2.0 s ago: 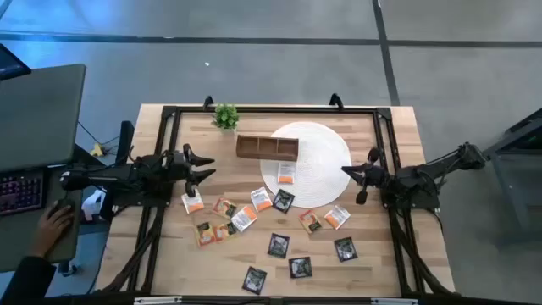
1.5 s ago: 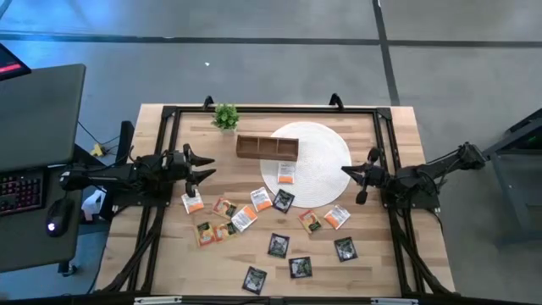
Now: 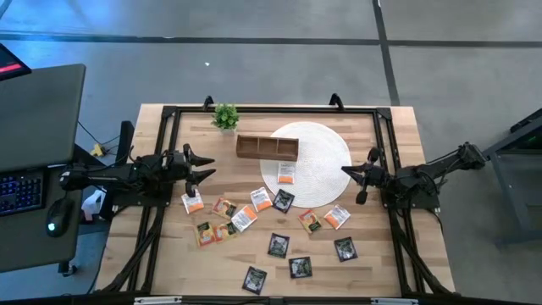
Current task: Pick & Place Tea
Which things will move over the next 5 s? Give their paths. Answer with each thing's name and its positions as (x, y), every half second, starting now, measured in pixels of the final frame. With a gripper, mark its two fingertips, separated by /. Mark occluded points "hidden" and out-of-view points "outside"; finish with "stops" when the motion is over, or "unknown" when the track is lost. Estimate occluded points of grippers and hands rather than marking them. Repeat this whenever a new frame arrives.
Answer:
robot's left gripper: (215, 162)/(216, 170) (215, 162)/(216, 170) (216, 174)/(214, 183) (215, 184)/(212, 193) (212, 182)/(209, 190) (218, 179)/(217, 188) (219, 170)/(220, 178) (220, 159)/(222, 166) (219, 153)/(222, 159) stops
robot's right gripper: (341, 169)/(341, 168) (341, 169)/(341, 168) (341, 169)/(341, 168) (341, 169)/(341, 168) (341, 169)/(341, 168) (340, 171)/(341, 170) (346, 159)/(347, 157) (325, 164)/(327, 155) (291, 197)/(293, 190) (287, 199)/(289, 191) (289, 200)/(289, 199)

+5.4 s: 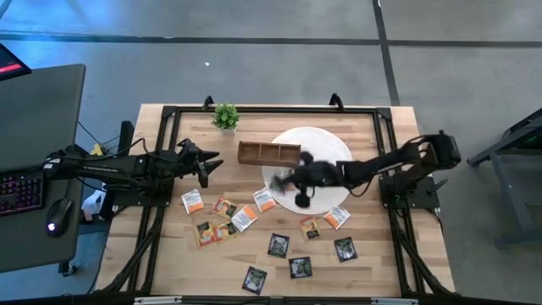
black tea packet: (278, 184) (262, 163) (249, 146) stops
black tea packet: (346, 249) (346, 249) (346, 249) (346, 249) (346, 249) hidden hidden hidden hidden (283, 199) (269, 179)
robot's right gripper: (282, 179)/(282, 178) (256, 149)/(256, 149) (251, 141)/(251, 141) (251, 144)/(252, 140) (267, 192)/(266, 182) (279, 239)/(278, 229) (331, 251)/(332, 240) (346, 245)/(346, 235) (344, 237)/(344, 237) (277, 179)/(277, 178) (249, 142)/(249, 142)

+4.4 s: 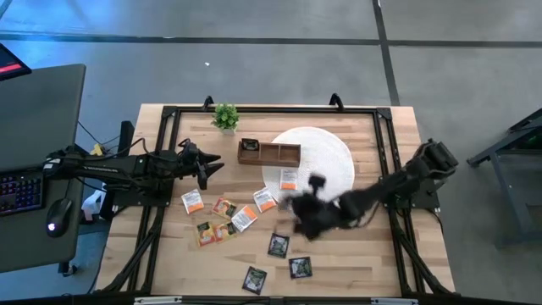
black tea packet: (285, 203) (272, 183) (258, 162) (250, 150) stops
black tea packet: (300, 268) (300, 268) (300, 268) (300, 268) (300, 268) (300, 268) (300, 268) (297, 268) (291, 266) (287, 258) (287, 258)
robot's right gripper: (289, 193)/(290, 193) (252, 142)/(252, 142) (254, 141)/(254, 140) (256, 147)/(256, 139) (268, 221)/(266, 212) (292, 258)/(288, 250) (305, 261)/(307, 254) (304, 261)/(307, 256) (300, 262)/(300, 261) (290, 248)/(290, 247) (292, 254)/(293, 245)

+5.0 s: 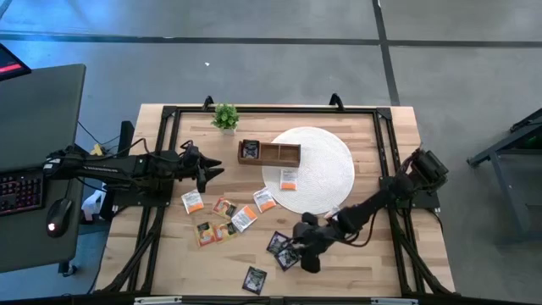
black tea packet: (287, 258) (287, 258) (283, 229) (272, 184) (250, 149) stops
robot's left gripper: (222, 163)/(224, 170) (222, 163)/(224, 169) (221, 164)/(224, 171) (221, 164)/(223, 171) (221, 164)/(223, 171) (220, 163)/(223, 170) (221, 162)/(224, 169) (224, 173)/(225, 180) (238, 200)/(236, 208) (226, 194)/(229, 202) (218, 198)/(221, 204)
robot's right gripper: (292, 254)/(293, 245) (291, 255)/(292, 245) (290, 241)/(290, 240) (264, 166)/(264, 166) (256, 142)/(256, 142) (251, 146)/(251, 145) (248, 142)/(247, 134) (254, 190)/(252, 182) (273, 236)/(270, 227) (265, 221)/(263, 212) (256, 207)/(254, 198)

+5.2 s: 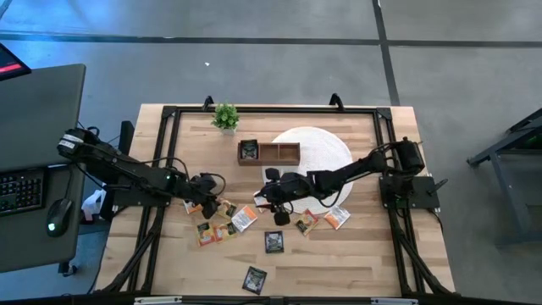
yellow and red tea packet: (224, 208) (223, 209) (227, 202) (241, 170) (239, 160) (243, 158) (248, 160) (249, 160) (254, 157) (266, 147) (266, 150)
robot's left gripper: (217, 199)/(220, 205) (220, 201)/(222, 205) (225, 195)/(225, 195) (234, 165)/(234, 165) (229, 156)/(229, 156) (234, 155)/(234, 155) (242, 157)/(242, 157) (243, 158)/(243, 158) (242, 158)/(246, 163) (235, 150)/(240, 157) (231, 149)/(236, 155)
robot's right gripper: (256, 207)/(254, 198) (256, 208)/(254, 200) (255, 196)/(255, 188) (249, 169)/(252, 163) (248, 163)/(251, 157) (246, 161)/(249, 154) (247, 165)/(248, 163) (250, 162)/(250, 162) (256, 162)/(256, 162) (276, 151)/(276, 151) (272, 146)/(272, 146)

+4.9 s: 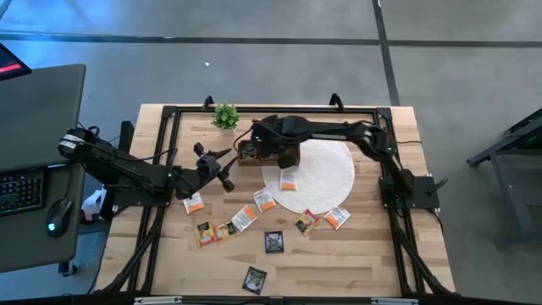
yellow and red tea packet: (266, 150) hidden hidden hidden (273, 141) stops
yellow and red tea packet: (204, 234) (204, 234) (204, 234) (204, 234) (204, 234) (204, 234) (204, 234) (204, 230) (208, 223) (211, 219) (217, 222)
wooden three-compartment box: (268, 154) (275, 146) stops
robot's left gripper: (232, 149)/(238, 156) (227, 147)/(233, 154) (227, 147)/(233, 153) (226, 149)/(232, 155) (215, 195)/(215, 203) (201, 217)/(202, 224) (200, 218)/(202, 230) (198, 219)/(199, 222) (209, 213)/(209, 213) (216, 212)/(216, 212) (215, 209)/(216, 221)
robot's right gripper: (274, 145)/(274, 145) (277, 142)/(276, 140) (270, 132)/(268, 126) (272, 160)/(272, 155) (254, 213)/(252, 205) (238, 221)/(237, 210) (241, 221)/(239, 210) (241, 221)/(239, 210) (239, 214)/(238, 203) (235, 208)/(236, 199) (235, 209)/(236, 199)

